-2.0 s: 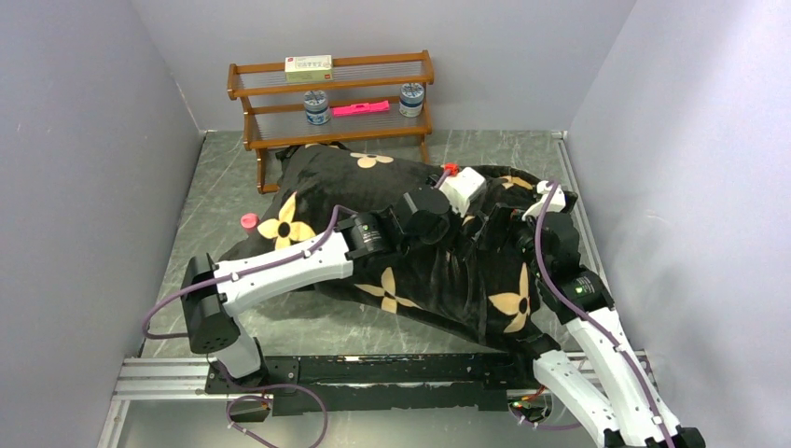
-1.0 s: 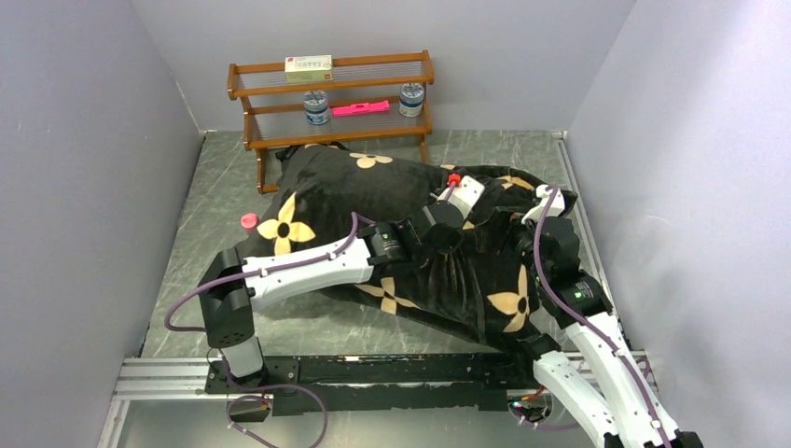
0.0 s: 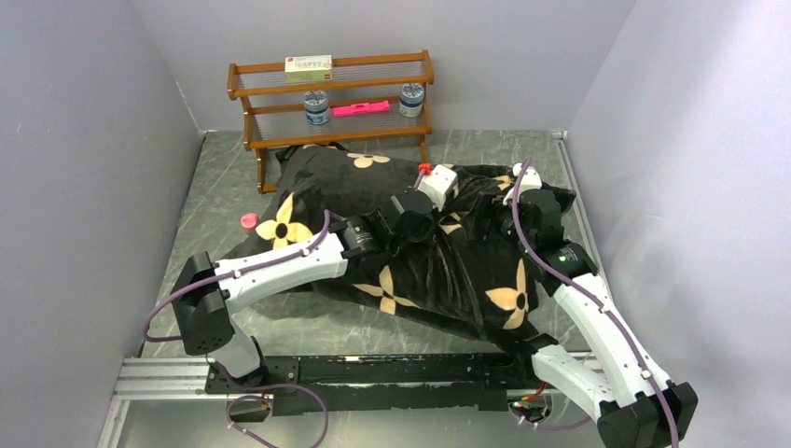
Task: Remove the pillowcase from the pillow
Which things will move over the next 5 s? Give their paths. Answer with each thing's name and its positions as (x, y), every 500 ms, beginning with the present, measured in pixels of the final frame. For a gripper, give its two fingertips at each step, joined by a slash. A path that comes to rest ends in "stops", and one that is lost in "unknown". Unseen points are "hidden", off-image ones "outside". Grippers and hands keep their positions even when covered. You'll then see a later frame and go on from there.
robot's left gripper: (437, 215)/(438, 216) (425, 215)/(425, 215) (423, 216)/(424, 216) (423, 216)/(423, 216) (422, 216)/(423, 216) (421, 217)/(422, 217) (420, 217)/(421, 217) (419, 217)/(420, 218) (421, 219)/(422, 219) (423, 226)/(424, 226) (415, 217)/(428, 225)
robot's right gripper: (462, 220)/(492, 221) (490, 223)/(490, 223) (505, 226)/(511, 228) (465, 208)/(499, 204) (437, 222)/(472, 211) (476, 219)/(514, 214) (508, 218)/(543, 220) (478, 203)/(512, 199) (506, 211)/(529, 211) (528, 224)/(528, 224) (517, 223)/(517, 223)

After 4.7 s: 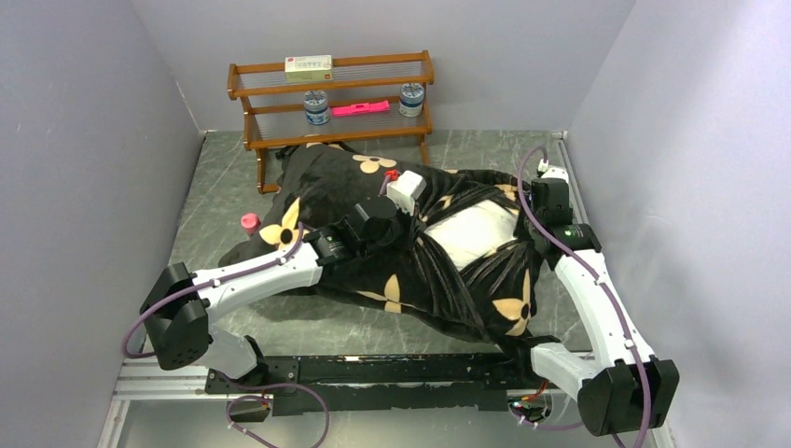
robot's left gripper: (423, 225)/(424, 225) (414, 205)/(437, 224) (467, 193)/(488, 219) (487, 204)/(510, 224) (479, 207)/(505, 226) (488, 217)/(488, 218) (472, 225)/(472, 225) (464, 218)/(478, 232) (484, 210)/(504, 230) (476, 213)/(499, 234) (472, 224)/(472, 224)

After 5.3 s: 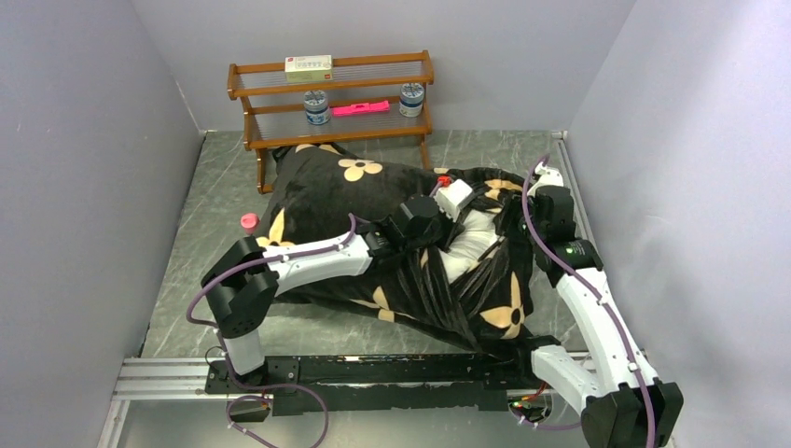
robot's left gripper: (462, 230)/(462, 230) (460, 234)/(460, 234) (454, 239)/(454, 239) (446, 246)/(446, 246) (436, 237)/(448, 249) (443, 210)/(465, 233) (456, 211)/(477, 236) (462, 217)/(477, 249) (463, 211)/(473, 250) (478, 207)/(484, 247) (464, 215)/(471, 253)
robot's right gripper: (496, 218)/(510, 221) (491, 205)/(505, 207) (505, 203)/(518, 206) (499, 200)/(502, 200) (474, 201)/(475, 201) (472, 202)/(473, 202) (479, 205)/(479, 205) (478, 210)/(479, 210) stops

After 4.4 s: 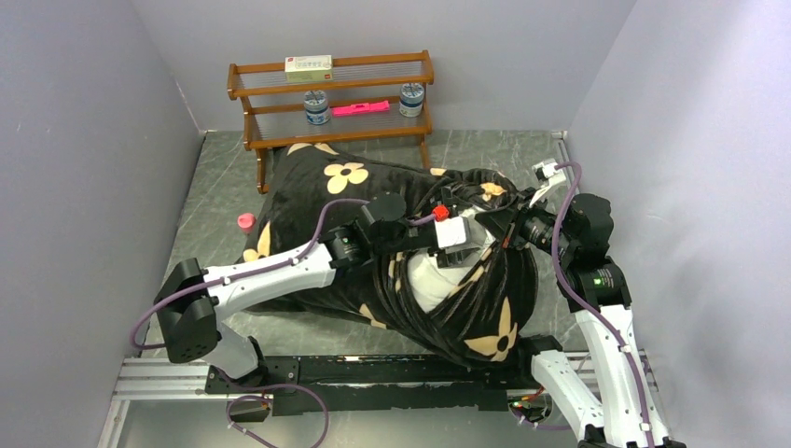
robot's left gripper: (474, 209)/(480, 249) (475, 210)/(481, 248) (467, 217)/(472, 255) (481, 212)/(486, 251) (486, 217)/(490, 246) (479, 237)/(479, 238) (464, 239)/(464, 239) (453, 243)/(453, 244) (447, 246)/(447, 247) (437, 247)/(437, 248) (422, 256)/(422, 256)
robot's right gripper: (477, 214)/(478, 214) (478, 216)/(478, 215) (478, 214)/(479, 214) (479, 215)/(479, 215) (481, 216)/(481, 216) (490, 216)/(490, 216) (502, 219)/(503, 219) (504, 216)/(505, 216) (504, 207)/(505, 207) (502, 193)/(503, 194) (505, 193)/(506, 193)

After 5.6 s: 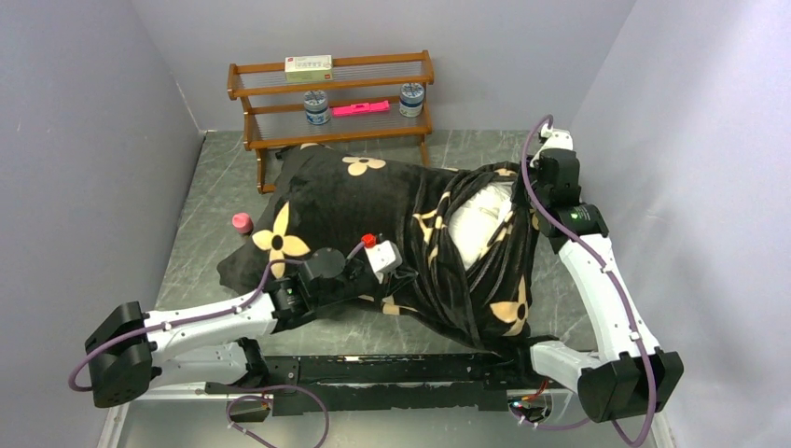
robot's left gripper: (416, 274)/(417, 276) (424, 219)/(445, 252) (460, 198)/(484, 229) (476, 195)/(495, 219) (482, 193)/(498, 220) (488, 206)/(497, 239) (486, 204)/(490, 243) (494, 200)/(496, 240) (488, 207)/(490, 247) (493, 203)/(495, 242) (502, 209)/(504, 240)
robot's right gripper: (515, 185)/(521, 186) (512, 188)/(530, 192) (505, 195)/(532, 200) (517, 201)/(518, 202) (513, 204)/(514, 204) (507, 208)/(508, 208) stops

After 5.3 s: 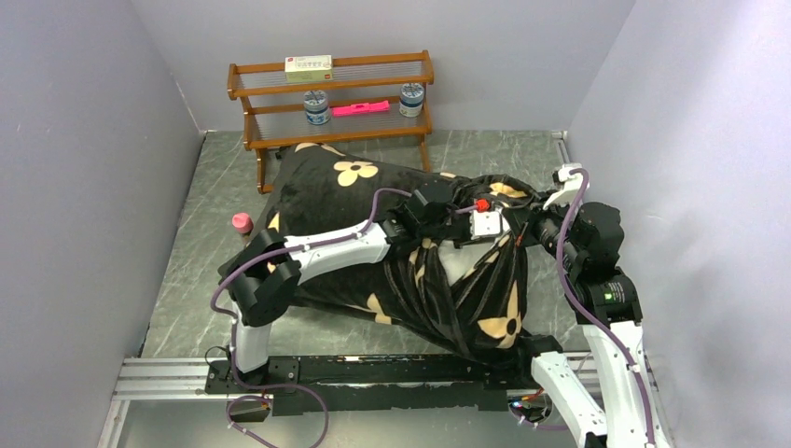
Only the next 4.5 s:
black floral pillowcase: (393, 249) (386, 251) (381, 252) stops
white pillow: (393, 246) (386, 248) (381, 251) (378, 253) stops
robot's left gripper: (496, 231)/(496, 232) (472, 239)/(472, 239) (466, 249)/(467, 249) (457, 256)/(457, 257) (449, 256)/(449, 257) (447, 258)/(447, 259) (454, 254)/(454, 255) (457, 253)/(458, 253) (454, 251)/(454, 252) (449, 252)/(450, 253)
robot's right gripper: (506, 209)/(506, 209) (509, 217)/(512, 217) (494, 206)/(504, 205) (505, 206)/(505, 206) (535, 214)/(536, 214) (520, 201)/(529, 201) (483, 213)/(497, 206) (457, 231)/(470, 226) (445, 239)/(452, 237) (477, 232)/(477, 232)

